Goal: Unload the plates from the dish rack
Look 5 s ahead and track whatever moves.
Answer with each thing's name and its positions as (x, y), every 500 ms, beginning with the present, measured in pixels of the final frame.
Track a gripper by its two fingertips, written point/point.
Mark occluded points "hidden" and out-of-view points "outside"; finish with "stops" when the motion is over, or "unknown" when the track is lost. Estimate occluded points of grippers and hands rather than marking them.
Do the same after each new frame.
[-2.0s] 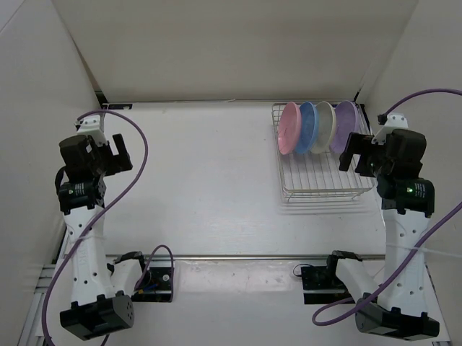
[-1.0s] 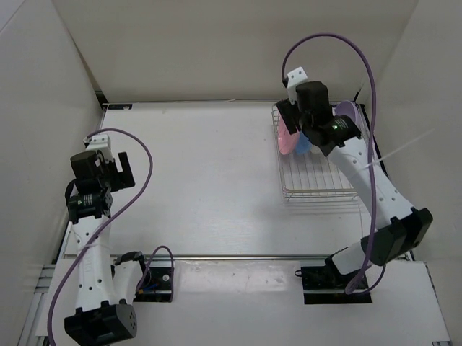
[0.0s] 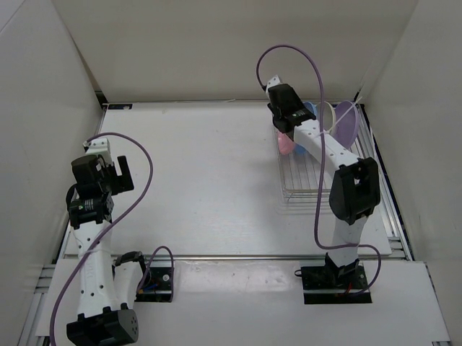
pink plate: (289, 128) (289, 128) (290, 129) (291, 122) (299, 99) (270, 133) (255, 153) (250, 160) (249, 160) (231, 162) (191, 160)
robot's left gripper: (99, 181)/(127, 177) (99, 181)/(127, 177) (101, 184)/(128, 179) (102, 183)/(128, 179) (102, 178)/(128, 174) (155, 143)/(175, 148) (209, 141)/(224, 151) (222, 146)/(228, 150) (229, 149)/(229, 149) (206, 153)/(207, 153) (170, 170)/(171, 170)
robot's right gripper: (292, 116)/(303, 109) (298, 116)/(300, 114) (301, 112)/(301, 112) (302, 100)/(302, 100) (313, 81)/(313, 81) (291, 115)/(291, 115) (271, 136)/(271, 136) (270, 135)/(270, 135) (270, 134)/(270, 134) (274, 134)/(295, 123) (300, 123)/(324, 115)

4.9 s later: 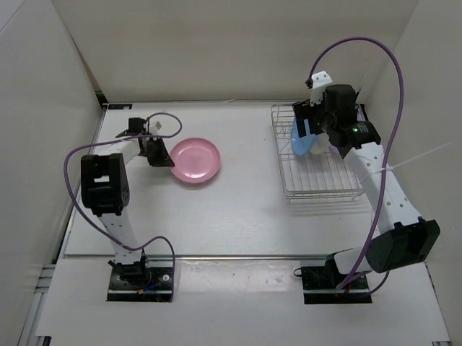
pink plate: (194, 160) (174, 160) (164, 156) stops
blue plate: (305, 128) (305, 128) (305, 128) (305, 128) (305, 128) (305, 128) (307, 126) (311, 119) (317, 100) (280, 125) (266, 149)
robot's left gripper: (173, 164)/(174, 164) (154, 170)/(154, 169) (142, 167)/(149, 160) (136, 166)/(152, 157) (124, 162)/(147, 161) (113, 166)/(137, 165) (114, 169)/(138, 168) (117, 172)/(140, 170) (124, 161)/(146, 162) (178, 132)/(194, 139) (218, 131)/(233, 138)
robot's right gripper: (298, 124)/(322, 116) (298, 120)/(322, 112) (298, 121)/(321, 113) (303, 123)/(325, 113) (310, 115)/(323, 107) (315, 118)/(318, 116) (318, 115)/(318, 115) (321, 105)/(321, 105) (335, 90)/(335, 90) (305, 101)/(305, 101) (287, 133)/(287, 133)

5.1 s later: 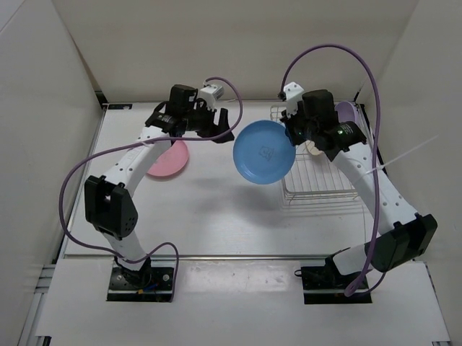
blue plate: (264, 152) (262, 146) (253, 143) (200, 133) (167, 147) (164, 147) (163, 147) (163, 151) stops
robot's left gripper: (220, 131)/(234, 138) (236, 137)/(241, 140) (236, 139)/(236, 139) (149, 124)/(149, 124) (144, 155)/(144, 155) (143, 156)/(143, 156) (143, 156)/(143, 155) (141, 157)/(143, 156) (137, 163)/(152, 153) (123, 154)/(144, 148) (118, 168)/(142, 166)
robot's right gripper: (287, 132)/(287, 132) (285, 127)/(285, 127) (282, 130)/(293, 124) (292, 126)/(318, 117) (295, 123)/(321, 114) (295, 125)/(322, 116) (296, 125)/(323, 116) (296, 125)/(323, 116) (296, 125)/(323, 116) (319, 124)/(345, 114) (320, 115)/(341, 103)

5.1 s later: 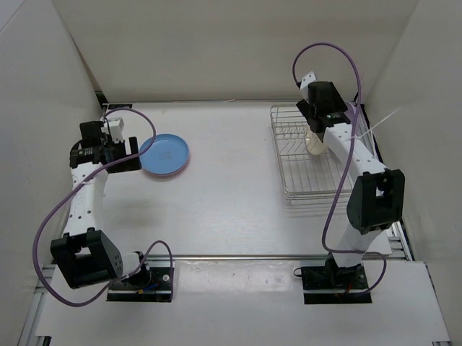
cream plate: (322, 128) (322, 128) (322, 128) (329, 115) (306, 122) (272, 142) (269, 144) (263, 144) (195, 134) (161, 140) (160, 143)
robot's left gripper: (116, 168)/(140, 165) (108, 161)/(133, 158) (107, 162)/(132, 158) (107, 163)/(131, 159) (128, 139)/(150, 137) (222, 134)/(240, 144) (238, 133)/(247, 138) (241, 134)/(241, 134) (154, 133)/(154, 133) (142, 155)/(142, 155) (140, 153)/(140, 153)
robot's right gripper: (321, 116)/(341, 105) (327, 120)/(334, 116) (335, 116)/(335, 116) (348, 105)/(348, 105) (342, 81)/(342, 81) (298, 123)/(298, 123) (295, 124)/(295, 124) (290, 129)/(300, 123) (288, 132)/(310, 121) stops

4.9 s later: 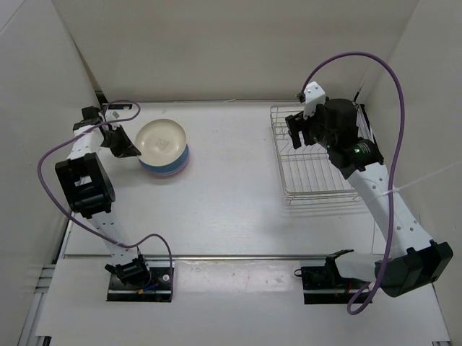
cream plate: (160, 143) (160, 145) (162, 148) (164, 153) stops
purple plate: hidden hidden hidden hidden (344, 127) (344, 127) (343, 127) (342, 127) (345, 119) (339, 98) (284, 125)
robot's left gripper: (140, 153)/(140, 153) (138, 154)/(138, 154) (140, 157)/(142, 156) (134, 164)/(151, 154) (122, 166)/(141, 159) (114, 171)/(137, 166) (112, 170)/(135, 166) (113, 170)/(136, 166) (115, 171)/(138, 167) (122, 150)/(144, 149) (208, 135)/(225, 145)
robot's right gripper: (290, 131)/(311, 120) (291, 130)/(312, 119) (291, 130)/(313, 118) (297, 130)/(322, 117) (336, 122)/(360, 111) (343, 115)/(362, 104) (355, 118)/(361, 115) (359, 115)/(360, 115) (363, 109)/(363, 109) (360, 78)/(360, 78) (303, 118)/(303, 118)

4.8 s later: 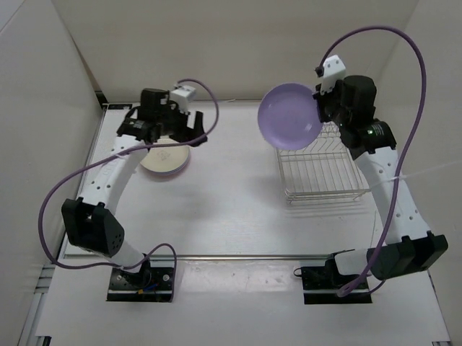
purple plate: (290, 117) (271, 140) (269, 141) (263, 144) (199, 128) (155, 141) (155, 145) (158, 143) (163, 142) (163, 147) (163, 150)
robot's left gripper: (187, 130)/(206, 138) (233, 132)/(249, 144) (234, 131)/(245, 137) (241, 128)/(242, 128) (168, 123)/(168, 123) (134, 153)/(134, 153) (136, 159)/(136, 159) (139, 156)/(139, 155) (144, 152)/(145, 152) (141, 155)/(142, 154) (140, 155)/(143, 153)
robot's right gripper: (319, 101)/(319, 101) (296, 123)/(296, 123) (295, 123)/(295, 123) (293, 124)/(293, 124) (284, 132)/(306, 120) (289, 130)/(313, 118) (290, 133)/(314, 120) (290, 135)/(314, 122) (291, 137)/(315, 124) stops

